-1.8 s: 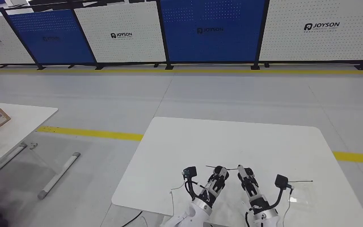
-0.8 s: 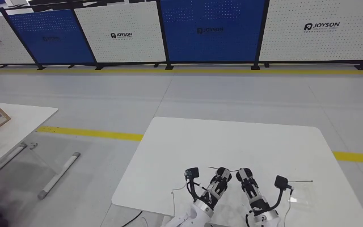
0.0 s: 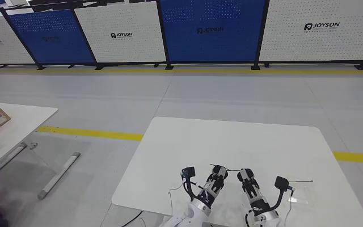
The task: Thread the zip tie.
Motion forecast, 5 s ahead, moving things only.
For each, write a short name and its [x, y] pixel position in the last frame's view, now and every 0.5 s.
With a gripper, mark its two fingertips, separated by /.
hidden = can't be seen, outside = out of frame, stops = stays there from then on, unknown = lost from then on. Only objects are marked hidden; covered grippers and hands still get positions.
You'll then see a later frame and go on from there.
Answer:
black zip tie: [239, 170] [239, 170] [239, 170] [237, 167] [235, 162] [236, 162] [237, 162] [239, 163] [242, 166] [244, 169] [240, 169]
robot's left gripper: [224, 166]/[225, 166] [222, 165]/[225, 165] [226, 167]/[226, 167] [224, 165]/[224, 165] [220, 159]/[220, 159] [220, 158]/[220, 158] [221, 159]/[221, 159] [223, 161]/[223, 160] [225, 163]/[225, 163] [228, 166]/[228, 166] [227, 166]/[227, 166]
robot's right gripper: [241, 169]/[241, 169] [241, 169]/[241, 169] [241, 168]/[241, 168] [240, 167]/[243, 170] [247, 172]/[254, 180] [234, 177]/[257, 179] [227, 180]/[255, 176] [230, 176]/[255, 175] [229, 172]/[244, 170] [227, 171]/[240, 169] [234, 169]/[234, 169]

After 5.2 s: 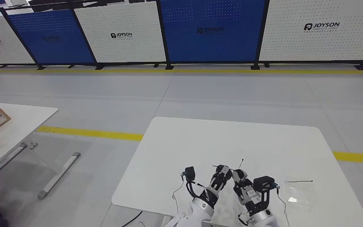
black zip tie: [224, 167] [225, 167] [226, 169] [223, 168] [210, 160] [209, 161] [216, 163] [223, 165] [226, 166] stops
black zip tie: [238, 169] [236, 170] [233, 171] [228, 171] [215, 165] [214, 167] [222, 168] [229, 170] [233, 171] stops
robot's left gripper: [227, 165]/[227, 165] [229, 164]/[229, 164] [232, 167]/[232, 167] [227, 164]/[228, 164] [209, 156]/[209, 156] [214, 160]/[214, 159] [226, 163]/[226, 163] [227, 162]/[227, 162] [230, 164]/[230, 164] stops
robot's right gripper: [233, 170]/[233, 170] [231, 171]/[232, 171] [231, 171]/[231, 171] [231, 171]/[232, 171] [257, 176]/[278, 174] [278, 175]/[296, 177] [249, 176]/[277, 174] [239, 179]/[270, 173] [230, 177]/[254, 170] [229, 175]/[242, 170] [234, 171]/[235, 171]

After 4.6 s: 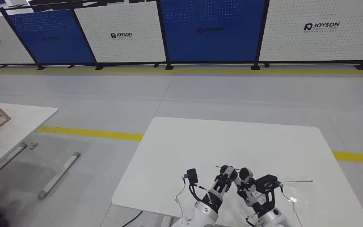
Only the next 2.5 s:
black zip tie: [227, 168] [227, 168] [227, 167] [224, 166] [217, 163] [211, 160]
black zip tie: [233, 173] [232, 172] [231, 172] [229, 171] [222, 169] [216, 166]
robot's left gripper: [232, 165]/[232, 165] [232, 166]/[232, 166] [234, 167]/[234, 166] [229, 163]/[229, 162] [221, 161]/[221, 161] [206, 155]/[206, 155]
robot's right gripper: [230, 174]/[242, 169] [234, 172]/[235, 171] [233, 173]/[233, 173] [245, 172]/[259, 168] [271, 177]/[295, 175] [301, 172]/[318, 176]

